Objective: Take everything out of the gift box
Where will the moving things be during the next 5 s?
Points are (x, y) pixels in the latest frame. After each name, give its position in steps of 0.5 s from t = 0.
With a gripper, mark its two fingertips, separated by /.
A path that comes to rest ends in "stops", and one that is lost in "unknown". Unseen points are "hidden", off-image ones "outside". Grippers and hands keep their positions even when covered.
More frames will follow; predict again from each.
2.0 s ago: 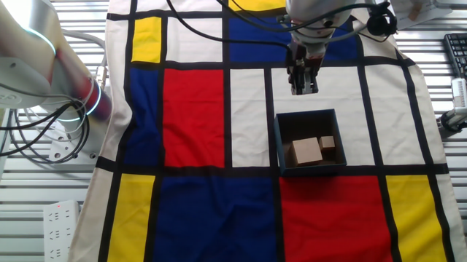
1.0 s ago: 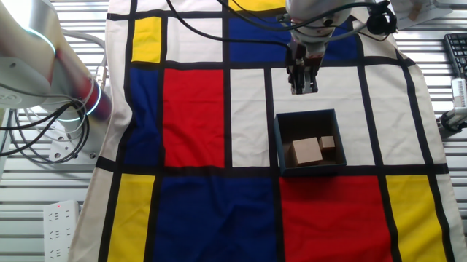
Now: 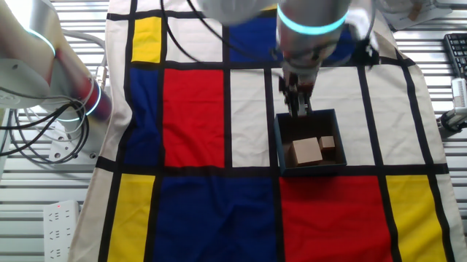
gripper: (294, 113)/(294, 113) (300, 122)/(300, 122) (305, 131)/(305, 131) (307, 142)/(307, 142) (312, 144)/(312, 144) (311, 147)/(311, 147) (311, 149)/(311, 149) (311, 149)/(311, 149) (310, 145)/(312, 153) (306, 140)/(314, 160) (305, 134)/(316, 164)

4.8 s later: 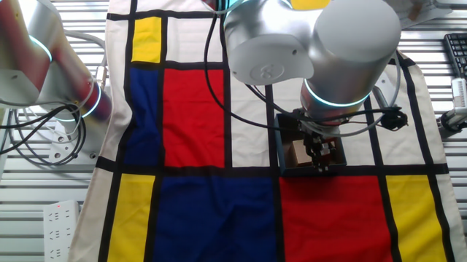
large wooden block: (305, 154) (305, 154) (305, 154) (305, 154) (305, 154) (305, 154) (305, 154) (305, 154) (304, 154) (305, 149) (306, 128)
gripper: (305, 135)/(316, 164) (305, 134)/(315, 162) (307, 137)/(314, 159) (306, 138)/(314, 160) (306, 139)/(313, 161) (305, 140)/(313, 161) (305, 140)/(313, 162) (305, 142)/(312, 163) (305, 142)/(311, 163) (307, 135)/(313, 156) (310, 116)/(316, 138)

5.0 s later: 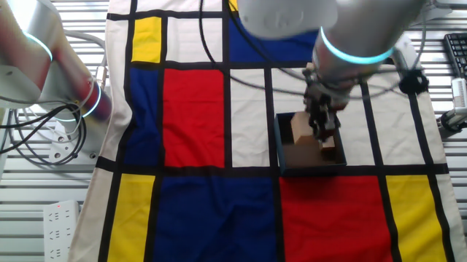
large wooden block: (306, 128) (305, 106) (301, 81) (300, 80) (300, 87) (299, 90) (298, 94) stops
gripper: (310, 116)/(316, 138) (310, 92)/(314, 113) (305, 69)/(306, 89) (302, 68)/(303, 87) (303, 76)/(304, 94) (302, 78)/(304, 96) (302, 79)/(304, 97) (302, 79)/(304, 97) (302, 79)/(304, 97) (301, 79)/(304, 97) (305, 72)/(309, 97)

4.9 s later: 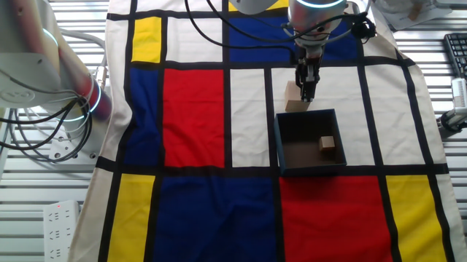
gripper: (301, 79)/(304, 97) (315, 66)/(319, 88) (316, 84)/(319, 97) (318, 101)/(323, 115) (303, 110)/(308, 124) (297, 111)/(303, 126) (297, 113)/(303, 127) (296, 115)/(302, 130) (298, 112)/(304, 127) stops

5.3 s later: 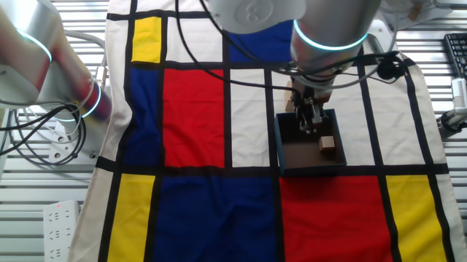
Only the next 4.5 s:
gripper: (300, 112)/(305, 127) (301, 107)/(305, 122) (301, 102)/(305, 118) (302, 105)/(306, 121) (305, 110)/(309, 125) (306, 116)/(309, 132) (307, 124)/(310, 139) (305, 122)/(307, 138) (307, 122)/(308, 138) (311, 121)/(313, 143)

